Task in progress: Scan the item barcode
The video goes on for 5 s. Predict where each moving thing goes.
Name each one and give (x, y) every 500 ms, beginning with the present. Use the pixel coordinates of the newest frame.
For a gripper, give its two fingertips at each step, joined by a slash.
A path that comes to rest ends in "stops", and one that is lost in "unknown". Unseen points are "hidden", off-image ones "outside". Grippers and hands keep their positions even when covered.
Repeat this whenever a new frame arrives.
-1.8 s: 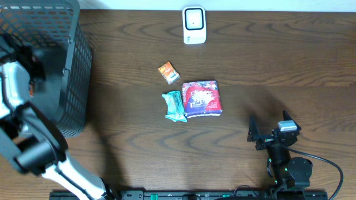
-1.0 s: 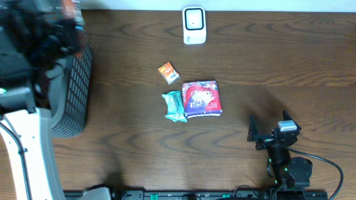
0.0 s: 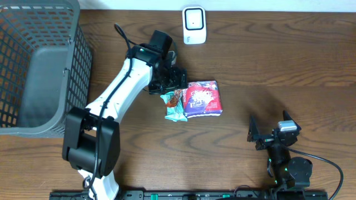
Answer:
robot's left gripper: (166, 89)/(188, 86) (128, 66)/(152, 58) (103, 78)/(128, 68) (99, 71)/(100, 71) (75, 80)/(76, 80) (67, 84)/(68, 84) (77, 61)/(79, 60) (79, 37)/(80, 36) (80, 31)/(82, 30) (71, 30)/(77, 28) (68, 25)/(87, 20)

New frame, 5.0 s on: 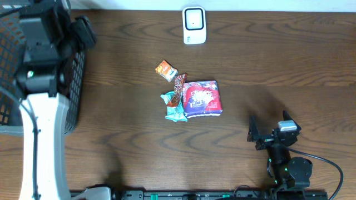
robot's left gripper: (68, 25)/(87, 20) (91, 84)/(119, 73) (124, 95)/(153, 95) (127, 95)/(156, 99) stops
robot's right gripper: (251, 115)/(282, 111) (251, 115)/(282, 111) (251, 115)/(282, 111) (251, 115)/(282, 111) (246, 117)/(274, 111) (231, 130)/(246, 119) (234, 133)/(245, 116) (245, 115)/(265, 97) (232, 91)/(253, 90) (226, 89)/(244, 97) (219, 102)/(232, 107)

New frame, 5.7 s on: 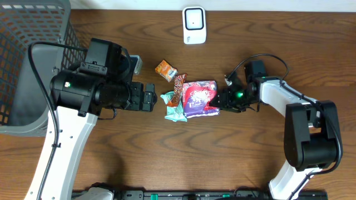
red-orange candy bar: (177, 91) (181, 92) (184, 93) stops
purple and red pack: (201, 99) (207, 92) (224, 84) (264, 78) (259, 80) (231, 84) (231, 84) (231, 84) (237, 84) (240, 81) (231, 78)
robot's right gripper: (210, 104)/(219, 107) (209, 105)/(209, 105) (231, 87)/(232, 87) (277, 86)/(278, 86) (248, 86)/(260, 88) (217, 69)/(239, 72) (251, 64)/(276, 75) (236, 72)/(253, 79) (242, 82)/(243, 82) (265, 66)/(265, 66) (222, 74)/(234, 72)

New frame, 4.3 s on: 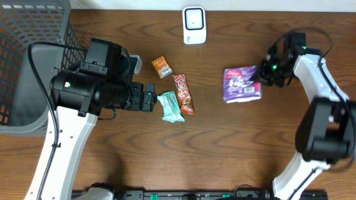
purple and red pack: (242, 84) (237, 78) (215, 84) (210, 86) (209, 86) (204, 62) (204, 19) (201, 19) (278, 55) (342, 85) (349, 93)
robot's right gripper: (253, 79)/(253, 79) (250, 67)/(250, 67) (201, 68)/(224, 65) (227, 56)/(249, 58) (215, 85)/(223, 86) (212, 61)/(212, 61) (211, 22)/(212, 23) (209, 22)/(209, 23) (285, 21)/(285, 22) (349, 63)/outside (285, 57)/(298, 77)

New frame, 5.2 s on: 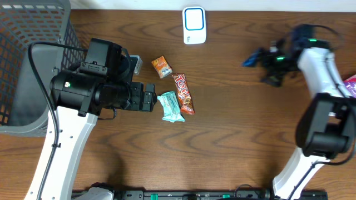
teal packet: (171, 107) (171, 107) (171, 107) (171, 107) (171, 107) (171, 107) (170, 107) (167, 109) (164, 111) stops
robot's right gripper: (245, 64)/(262, 79) (190, 88)/(212, 91) (179, 92)/(202, 92) (179, 92)/(201, 91) (187, 95)/(210, 96) (186, 87)/(197, 88) (180, 92)/(189, 94) (178, 98)/(178, 98) (189, 93)/(189, 93) stops

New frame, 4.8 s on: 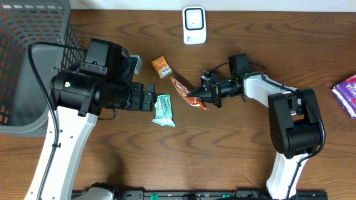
red-orange candy bar: (187, 94) (184, 94) (190, 64) (196, 33) (206, 22) (235, 35) (295, 62) (308, 68) (308, 68) (316, 74) (326, 83)
robot's right gripper: (189, 96)/(189, 96) (185, 96)/(185, 96) (179, 61)/(179, 61) (197, 34)/(197, 34) (205, 22)/(205, 22) (257, 33)/(257, 33) (311, 50)/(316, 64) (292, 52)/(299, 62) (298, 57)/(303, 62) (316, 72)/(316, 72) (325, 50)/(331, 56)

